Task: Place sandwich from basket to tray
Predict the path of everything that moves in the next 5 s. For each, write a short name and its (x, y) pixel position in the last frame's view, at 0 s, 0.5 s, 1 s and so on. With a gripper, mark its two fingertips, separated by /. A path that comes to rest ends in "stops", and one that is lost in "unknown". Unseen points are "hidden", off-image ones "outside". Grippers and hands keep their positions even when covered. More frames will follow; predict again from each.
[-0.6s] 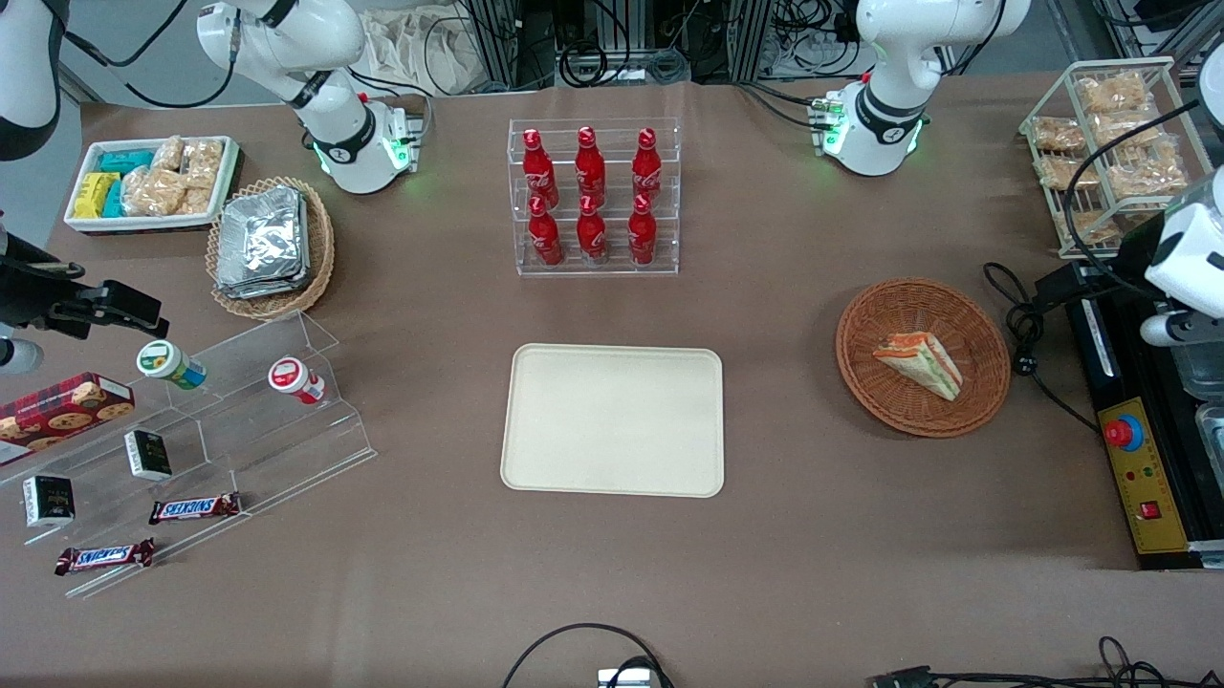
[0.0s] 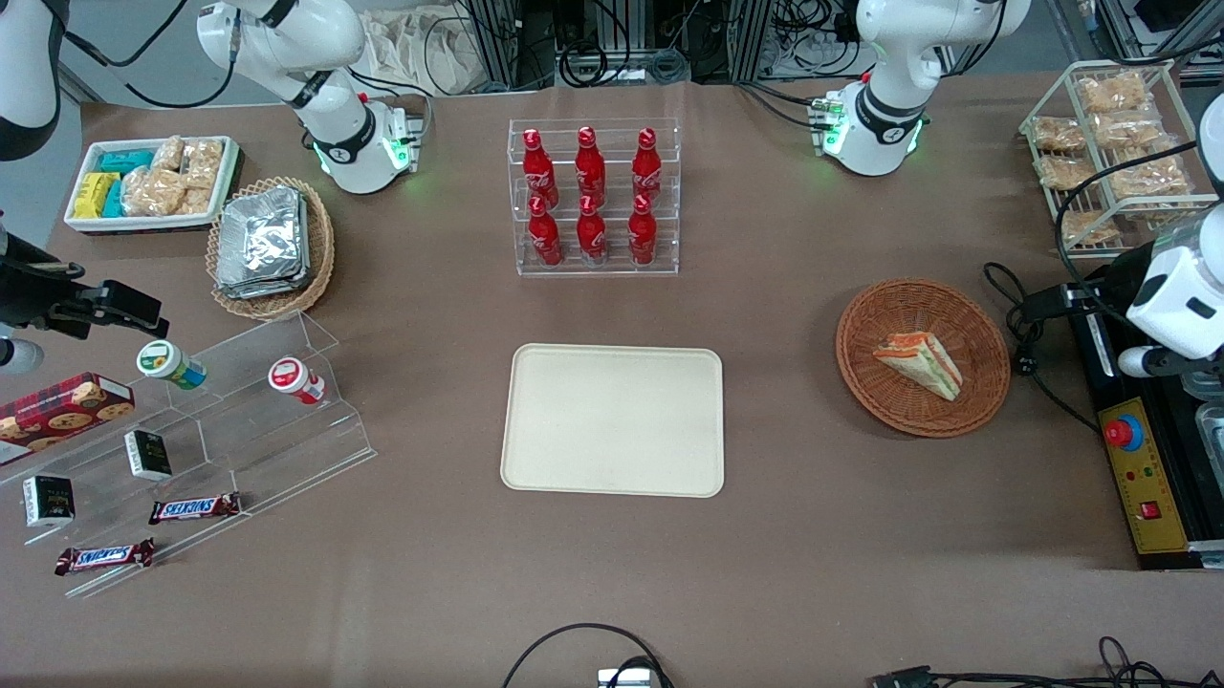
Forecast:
wrapped triangular sandwich: (922, 363) (922, 363) (922, 363) (922, 363) (922, 363) (933, 365) (958, 368) (880, 381) (730, 414) hidden hidden
gripper: (1026, 315)/(1097, 305) (994, 355)/(1043, 319) (928, 371)/(964, 334) (915, 371)/(948, 333) (904, 376)/(932, 337) (912, 373)/(921, 357) (953, 365)/(960, 355) (866, 370)/(878, 365) (718, 394)/(730, 392) (696, 393)/(706, 392) (694, 400)/(711, 399)

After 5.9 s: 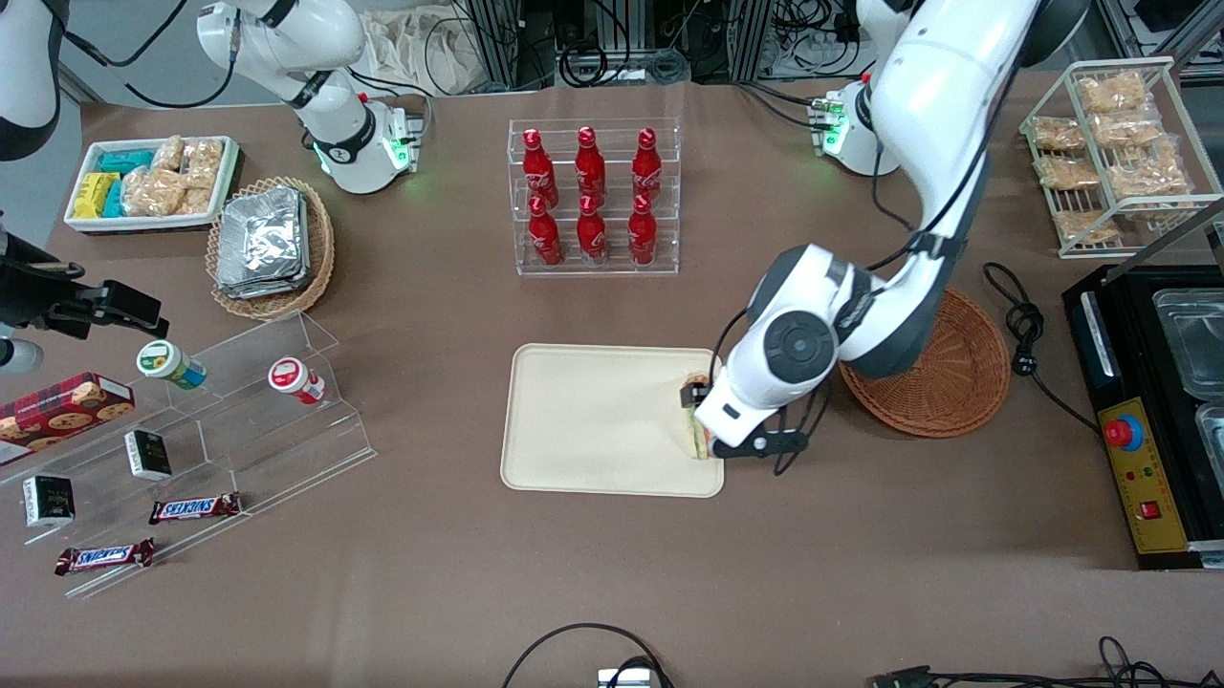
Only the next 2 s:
gripper: (701, 403)/(757, 398) (746, 354)/(802, 347) (836, 324)/(895, 309) (935, 290)/(1003, 279) (982, 278)/(1055, 272)

